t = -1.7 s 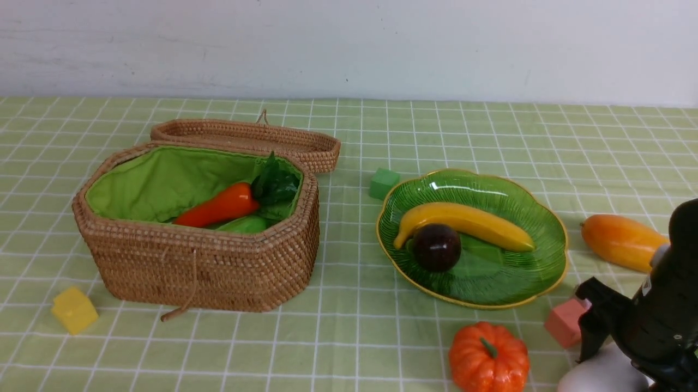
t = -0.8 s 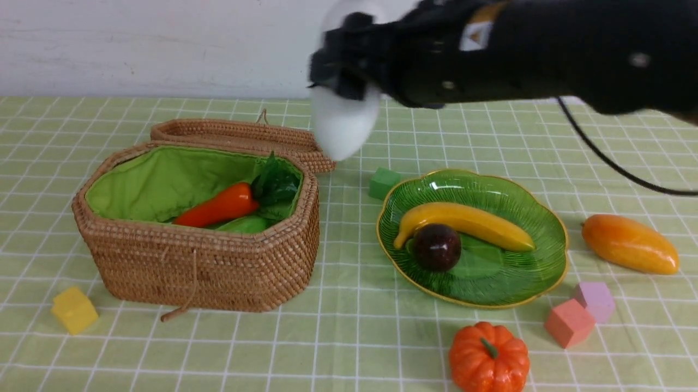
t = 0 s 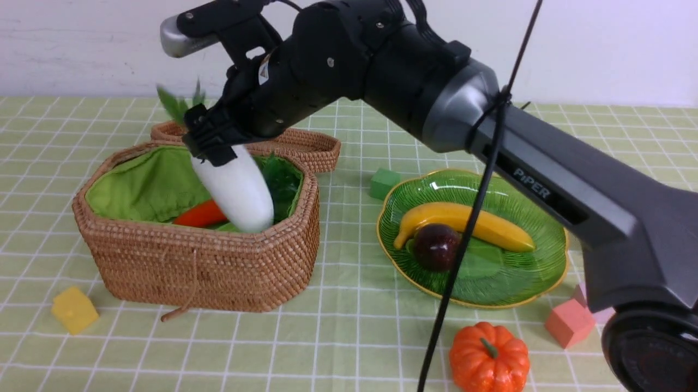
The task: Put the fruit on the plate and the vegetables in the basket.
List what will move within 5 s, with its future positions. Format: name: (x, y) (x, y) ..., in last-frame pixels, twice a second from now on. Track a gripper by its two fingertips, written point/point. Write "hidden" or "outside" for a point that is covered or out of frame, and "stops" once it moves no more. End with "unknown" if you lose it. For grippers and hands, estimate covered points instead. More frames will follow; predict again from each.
white radish with green leaves: (229, 177) (219, 204) (209, 230) (207, 235) stops
orange pumpkin: (489, 358) (489, 358) (489, 358) (489, 358) (489, 361) (416, 282) (309, 204) (237, 181) (254, 194) (264, 201) (264, 201)
robot's right gripper: (196, 147)/(247, 117) (308, 34)/(354, 11) (497, 301)/(548, 277) (476, 337)/(507, 318) (470, 359)/(495, 343) (479, 331)/(484, 328) (268, 151)/(274, 148) (259, 165)/(279, 156) (383, 109)/(438, 84) (629, 195)/(680, 184) (626, 252)/(657, 220)

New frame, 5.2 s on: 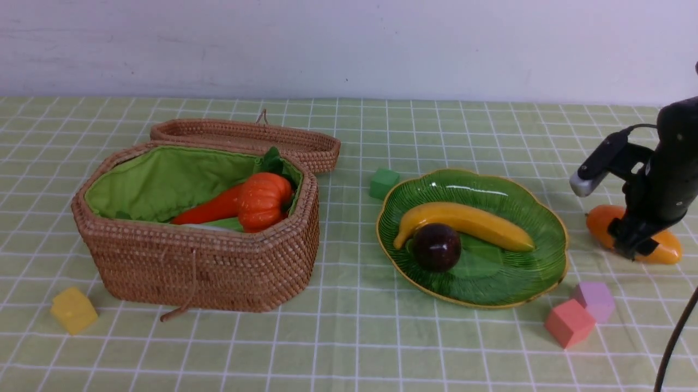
orange-yellow mango: (633, 234) (612, 218) (562, 178) (504, 237) (503, 254) (511, 248) stops
robot's right gripper: (623, 253)/(649, 218) (611, 259)/(631, 230) (515, 209)/(540, 186) (479, 255)/(511, 239) (498, 240)/(526, 224) (669, 182)/(669, 182) (675, 332)/(675, 332) outside outside outside outside

